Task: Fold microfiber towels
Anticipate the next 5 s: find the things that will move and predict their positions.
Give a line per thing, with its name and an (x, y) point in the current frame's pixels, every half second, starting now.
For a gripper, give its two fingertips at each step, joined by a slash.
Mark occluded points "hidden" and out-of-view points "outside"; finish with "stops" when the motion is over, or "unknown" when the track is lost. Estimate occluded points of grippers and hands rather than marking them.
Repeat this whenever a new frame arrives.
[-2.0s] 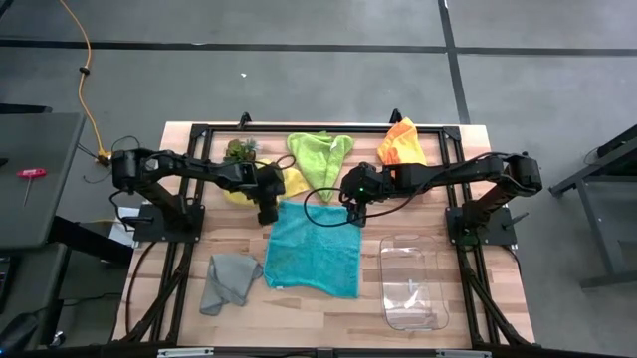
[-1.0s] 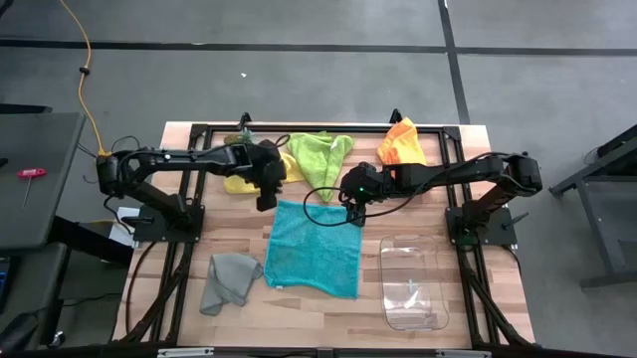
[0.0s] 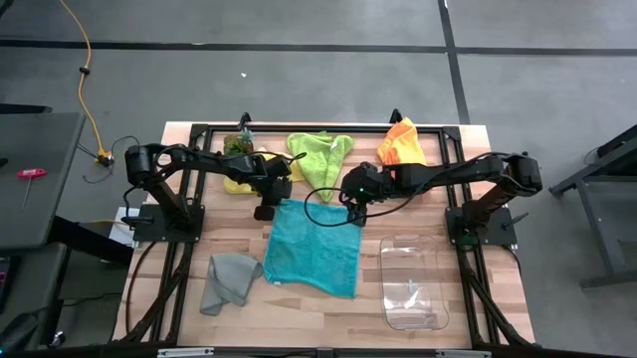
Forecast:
teal microfiber towel: (313, 248) (313, 247) (312, 245) (312, 245) (312, 244) (312, 244) (312, 244) (312, 243) (315, 238) (321, 231) (326, 227)
robot's left gripper: (279, 202)/(279, 203) (278, 201)/(278, 201) (278, 201)/(278, 201) (279, 200)/(279, 200) (279, 200)/(279, 200) (280, 200)/(280, 200) (279, 199)/(279, 199) (279, 200)/(279, 200) (280, 194)/(280, 194) (286, 178)/(286, 178) (286, 198)/(286, 198)
robot's right gripper: (345, 204)/(348, 190) (362, 219)/(368, 210) (355, 214)/(365, 215) (356, 216)/(367, 218) (348, 216)/(359, 219) (347, 211)/(357, 215) (345, 213)/(353, 216) (350, 208)/(350, 208) (355, 197)/(355, 197) (364, 188)/(364, 188) (364, 209)/(364, 209)

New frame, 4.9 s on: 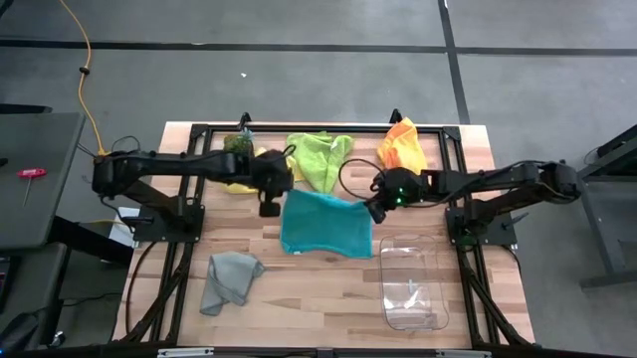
teal microfiber towel: (325, 226) (326, 230) (326, 235) (327, 235) (328, 236) (328, 236) (328, 236) (320, 222) (316, 214) stops
robot's left gripper: (288, 191)/(288, 191) (281, 218)/(281, 218) (281, 219)/(281, 221) (281, 223)/(279, 231) (294, 204)/(292, 215) (312, 217)/(312, 218) (309, 232)/(309, 232) (295, 214)/(295, 214) (291, 192)/(291, 192) (284, 199)/(284, 199) (272, 207)/(272, 207)
robot's right gripper: (364, 205)/(364, 205) (367, 228)/(367, 228) (368, 229)/(368, 229) (369, 238)/(371, 233) (360, 225)/(363, 216) (352, 214)/(352, 213) (355, 193)/(356, 193) stops

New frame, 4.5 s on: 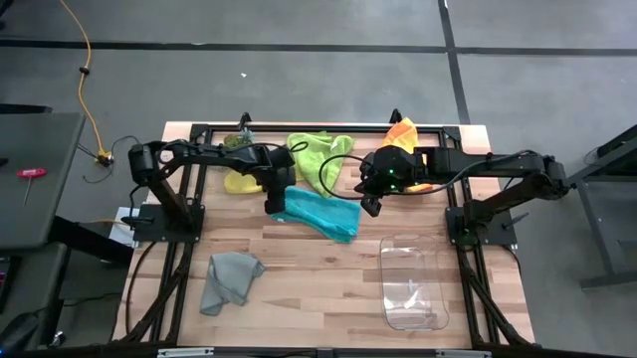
robot's left gripper: (284, 199)/(284, 199) (272, 207)/(272, 207) (264, 224)/(264, 224) (286, 202)/(286, 202) (280, 210)/(280, 210) (273, 239)/(273, 239) (293, 206)/(293, 206) (278, 215)/(278, 215) (276, 234)/(276, 234) (293, 205)/(293, 205) (297, 197)/(297, 197)
robot's right gripper: (355, 189)/(355, 189) (355, 189)/(355, 189) (355, 188)/(355, 188) (353, 185)/(353, 185) (352, 185)/(352, 185) (353, 185)/(353, 185) (353, 185)/(353, 185) (352, 185)/(352, 185) (352, 185)/(352, 185) (350, 205)/(350, 205) (337, 222)/(337, 222)

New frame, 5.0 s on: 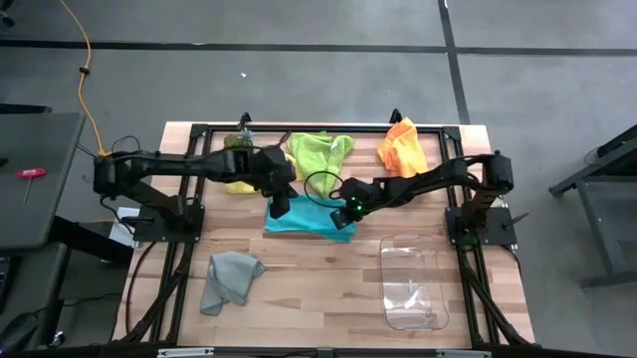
teal microfiber towel: (312, 216) (312, 216) (312, 216) (312, 216) (312, 216) (312, 216) (312, 215) (312, 215) (312, 215) (318, 215) (329, 216)
robot's left gripper: (297, 197)/(297, 197) (296, 207)/(296, 207) (298, 209)/(298, 209) (299, 212)/(299, 212) (291, 199)/(291, 199) (289, 199)/(289, 199) (276, 184)/(276, 184) stops
robot's right gripper: (337, 222)/(337, 222) (341, 244)/(341, 244) (344, 223)/(344, 223) (349, 239)/(349, 239) (359, 231)/(359, 231) (366, 219)/(366, 219) (357, 221)/(362, 219) (346, 220)/(359, 217) (338, 217)/(351, 214) (353, 215)/(354, 215) (386, 209)/(386, 209)

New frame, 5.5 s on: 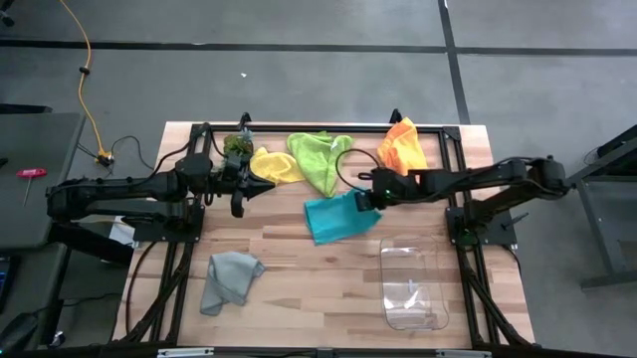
teal microfiber towel: (340, 217) (332, 221) (323, 219) stops
robot's right gripper: (357, 202)/(357, 202) (334, 213)/(334, 213) (324, 213)/(324, 213) (308, 207)/(315, 208) (337, 208)/(347, 204) (351, 214)/(360, 213) (345, 220)/(354, 215) (341, 218)/(353, 214) (339, 214)/(352, 211) (337, 219)/(354, 212) (333, 220)/(351, 215)

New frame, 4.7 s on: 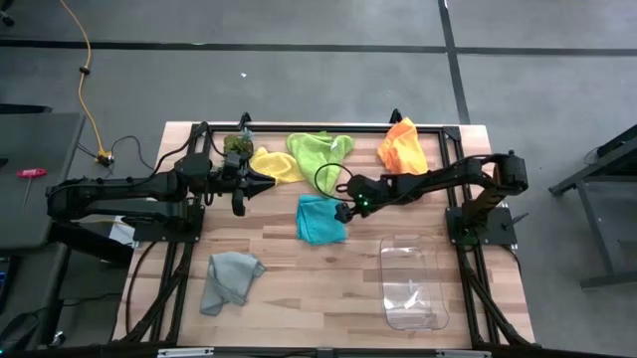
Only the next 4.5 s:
teal microfiber towel: (320, 219) (320, 219) (320, 219) (330, 215) (348, 205) (375, 207) (408, 242) (418, 260) (413, 265) (408, 270)
robot's right gripper: (335, 219)/(352, 213) (326, 223)/(344, 217) (331, 219)/(345, 216) (339, 214)/(339, 214) (363, 204)/(363, 204) (376, 199)/(376, 199) (424, 244)/(424, 244) (426, 266)/(426, 266) (414, 263)/(414, 263) (420, 265)/(420, 265)

